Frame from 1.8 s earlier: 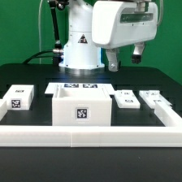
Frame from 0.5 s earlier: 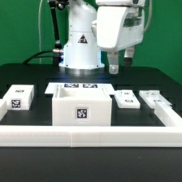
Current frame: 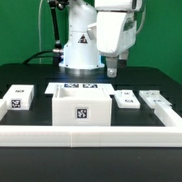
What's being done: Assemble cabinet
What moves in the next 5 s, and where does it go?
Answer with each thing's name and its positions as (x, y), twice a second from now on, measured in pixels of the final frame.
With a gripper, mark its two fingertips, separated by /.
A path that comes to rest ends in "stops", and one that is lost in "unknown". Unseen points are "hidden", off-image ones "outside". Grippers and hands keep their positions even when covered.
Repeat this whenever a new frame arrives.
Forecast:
white cabinet body: (82, 106) (82, 106) (82, 106) (82, 106) (82, 106) (82, 106) (82, 106) (81, 105) (79, 104) (89, 106) (106, 110)
gripper: (113, 75)/(121, 68) (106, 79)/(104, 69) (103, 80)/(100, 71) (91, 83)/(90, 73) (89, 87)/(88, 77) (90, 95)/(89, 85) (89, 96)/(88, 88) (88, 93)/(88, 91) (88, 92)/(88, 92) (96, 94)/(96, 94) (116, 99)/(116, 99)

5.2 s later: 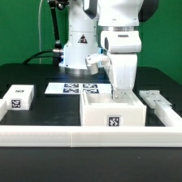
white cabinet body: (112, 112) (130, 114) (140, 115) (142, 115) stops
gripper: (115, 99)/(115, 99) (130, 100)/(129, 100) (144, 103)/(143, 102) (145, 106)/(141, 100) (146, 109)/(139, 97) (149, 96)/(141, 85) (152, 86)/(145, 78) (155, 87)/(150, 79) (160, 97)/(154, 88) (159, 100)/(153, 90) (155, 98)/(154, 95)

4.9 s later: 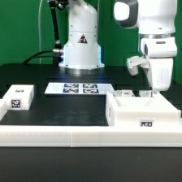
white cabinet door: (155, 99) (155, 99) (154, 95) (147, 91) (142, 90) (142, 88) (141, 87) (140, 88) (139, 88) (139, 88) (139, 87)
gripper: (156, 99)/(153, 94) (155, 97)/(154, 96) (155, 95)/(154, 94) (146, 86)/(146, 85) (142, 87)/(142, 86) (140, 84)/(140, 83) (140, 84)/(140, 83) (139, 83)/(138, 83) (138, 84)/(138, 83) (138, 84)/(137, 83) (138, 83)/(138, 82)

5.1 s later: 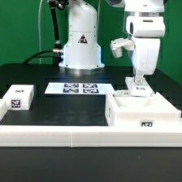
white cabinet door: (139, 87) (139, 87) (140, 86) (140, 86) (140, 87) (139, 86) (138, 83) (139, 84) (140, 84) stops
gripper: (138, 83)/(138, 82) (138, 83)/(137, 82) (138, 82)/(138, 81) (139, 82)/(139, 81) (139, 82)/(139, 81) (137, 81)/(137, 80) (137, 79)/(136, 78) (137, 79)/(137, 78) (138, 79)/(138, 78) (138, 80)/(137, 79) (138, 81)/(137, 80)

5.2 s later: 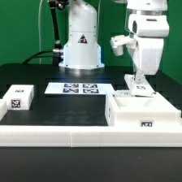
white cabinet door: (140, 86) (139, 86) (142, 89) (145, 94) (146, 95) (149, 99) (153, 103) stops
gripper: (138, 81)/(137, 80) (138, 81)/(137, 80) (141, 83)/(141, 82) (143, 90)/(143, 89) (143, 90)/(142, 89) (147, 95)/(146, 94) (150, 99)/(149, 98) (150, 100)/(148, 97) (153, 104)/(146, 94) (151, 94)/(144, 84) (142, 86)/(137, 77)

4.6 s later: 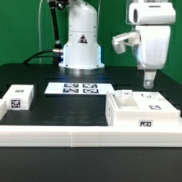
white cabinet door: (127, 99) (127, 99) (127, 99) (127, 99) (127, 99) (127, 99) (127, 99) (126, 99) (125, 95) (123, 88) (121, 83)
gripper: (149, 90)/(143, 81) (142, 86)/(137, 77) (137, 87)/(133, 79) (130, 87)/(128, 79) (129, 91)/(128, 83) (129, 97)/(128, 88) (127, 99)/(126, 91) (127, 97)/(127, 94) (127, 96)/(126, 95) (125, 85)/(125, 84) (118, 79)/(118, 79)

